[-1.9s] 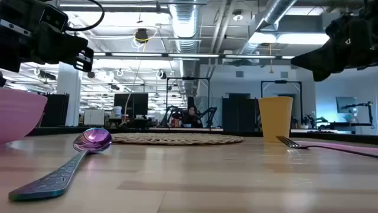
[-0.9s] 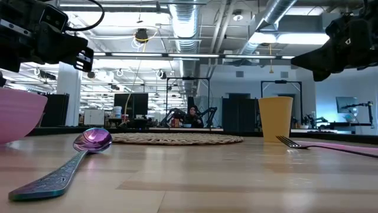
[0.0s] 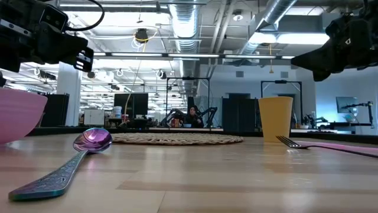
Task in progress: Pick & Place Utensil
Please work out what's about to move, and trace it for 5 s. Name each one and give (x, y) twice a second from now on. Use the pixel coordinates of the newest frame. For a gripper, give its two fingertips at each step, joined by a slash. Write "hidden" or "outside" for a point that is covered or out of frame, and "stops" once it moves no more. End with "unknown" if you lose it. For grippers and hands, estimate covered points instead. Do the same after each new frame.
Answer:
pink bowl: (13, 116) (13, 116) (13, 116) (13, 116) (13, 116) (13, 116) (13, 116) (18, 115) (25, 114) (89, 93) (139, 103)
robot's left gripper: (85, 39)/(84, 39) (85, 39)/(84, 38) (86, 34)/(86, 34) outside (123, 8)/outside outside outside outside outside (92, 46)/(91, 45) (145, 90)/(145, 90)
robot's right gripper: (291, 62)/(291, 62) (291, 62)/(291, 62) (291, 62)/(291, 62) (291, 43)/(291, 43) (293, 25)/(293, 26) (288, 21)/(285, 30) (288, 18)/(285, 27) stops

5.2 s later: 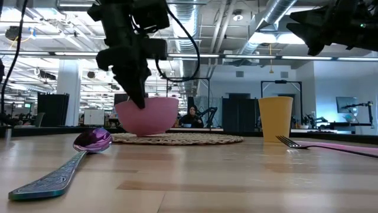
dark metal fork: (328, 148) (328, 148) (328, 148) (328, 148) (328, 148) (328, 148) (328, 148) (328, 148) (326, 144) (299, 114) (242, 80)
robot's left gripper: (143, 105)/(142, 105) (148, 105)/(146, 104) (151, 51)/(149, 46) (143, 26)/(140, 21) (117, 42)/(114, 37) (108, 52)/(104, 48) (111, 51)/(107, 46) (112, 50)/(108, 45) (112, 49)/(109, 45) (115, 45)/(112, 41) (118, 43)/(114, 39)
robot's right gripper: (289, 16)/(286, 25) (289, 16)/(286, 24) (289, 15)/(286, 24) (266, 16)/(263, 25) (238, 28)/(238, 38) (244, 53)/(245, 63) (300, 115)/(304, 124) (322, 138)/(328, 141) (332, 158)/(334, 158) (289, 116)/(289, 117) (226, 82)/(226, 82)

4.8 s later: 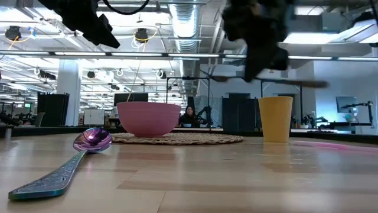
dark metal fork: (263, 80) (214, 81) (189, 90) (180, 93) (171, 95) (175, 95) (175, 99) (181, 109) (179, 109) (171, 105) (171, 105)
robot's left gripper: (118, 42)/(115, 37) (112, 62)/(108, 59) (112, 66)/(108, 64) (112, 66)/(108, 64) (130, 62)/(129, 62) (143, 96)/(143, 96) (145, 101)/(145, 101) (144, 101)/(144, 101) (142, 104)/(142, 104) (130, 115)/(130, 115) (144, 100)/(144, 100)
robot's right gripper: (246, 82)/(246, 82) (199, 79)/(199, 79) (182, 95)/(182, 95) (165, 94)/(165, 95) (165, 95)/(166, 95) (166, 95)/(166, 96) (165, 95)/(166, 96) (161, 93)/(163, 96) (171, 87)/(173, 90) (186, 26)/(187, 30) (192, 13)/(192, 17)

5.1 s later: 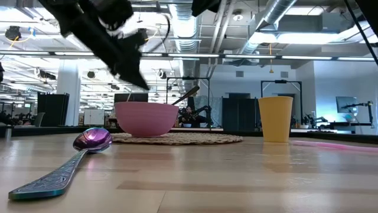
iridescent spoon: (68, 163) (68, 163) (68, 163) (68, 163) (68, 163) (76, 163) (102, 159) (116, 156) (110, 156) (91, 160) (94, 160)
robot's left gripper: (149, 88)/(149, 88) (143, 34)/(143, 31) (143, 28)/(142, 20) (148, 49)/(151, 39) (92, 106)/(101, 97) (48, 121)/(61, 113) (89, 125)/(98, 120) (104, 128)/(113, 123) (101, 133)/(109, 128) (97, 129)/(105, 125) (115, 114)/(123, 108)
robot's right gripper: (195, 11)/(195, 16) (213, 39)/(213, 39) (220, 53)/(220, 53) (217, 62)/(217, 62) (216, 63)/(216, 63) (225, 69)/(225, 69) (230, 69)/(230, 69) (245, 118)/(245, 118) (158, 150)/(158, 150) (133, 153)/(133, 153) (186, 73)/(186, 73)

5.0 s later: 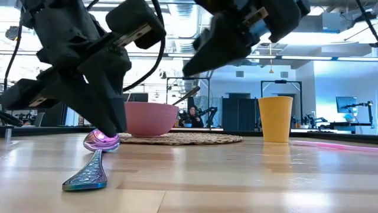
iridescent spoon: (94, 160) (94, 160) (96, 157) (97, 154) (97, 151) (97, 151) (97, 151) (96, 151) (93, 151) (48, 149) (48, 149)
robot's left gripper: (115, 114)/(123, 108) (104, 115)/(113, 110) (87, 133)/(96, 128) (99, 131)/(107, 126) (87, 123)/(94, 120) (114, 111)/(122, 106) (103, 122)/(111, 118) (97, 129)/(105, 125) (91, 135)/(99, 132) (65, 113)/(73, 109) (36, 123)/(41, 122)
robot's right gripper: (186, 73)/(186, 73) (228, 71)/(228, 71) (228, 70)/(228, 70) (226, 68)/(226, 68) stops

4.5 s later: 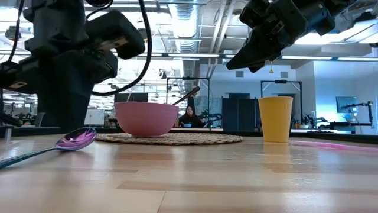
iridescent spoon: (48, 149) (48, 149) (48, 149) (57, 136) (105, 70) (142, 46) (147, 77) (147, 98) (147, 103) stops
robot's left gripper: (65, 113)/(73, 109) (36, 123)/(41, 122) (37, 125)/(54, 120) (29, 140)/(36, 138) (113, 40)/(114, 39) (143, 52)/(145, 51) (146, 90)/(148, 89) (144, 98)/(148, 97) (147, 88)/(152, 86) (147, 55)/(150, 51) (145, 38)/(146, 34)
robot's right gripper: (227, 66)/(227, 66) (227, 66)/(227, 66) (227, 66)/(227, 66) (227, 66)/(227, 66) (227, 65)/(227, 65) (227, 66)/(227, 66) (228, 67)/(228, 67) (228, 67)/(228, 67) (228, 67)/(228, 67) (232, 63)/(232, 63) (278, 104)/(277, 105)

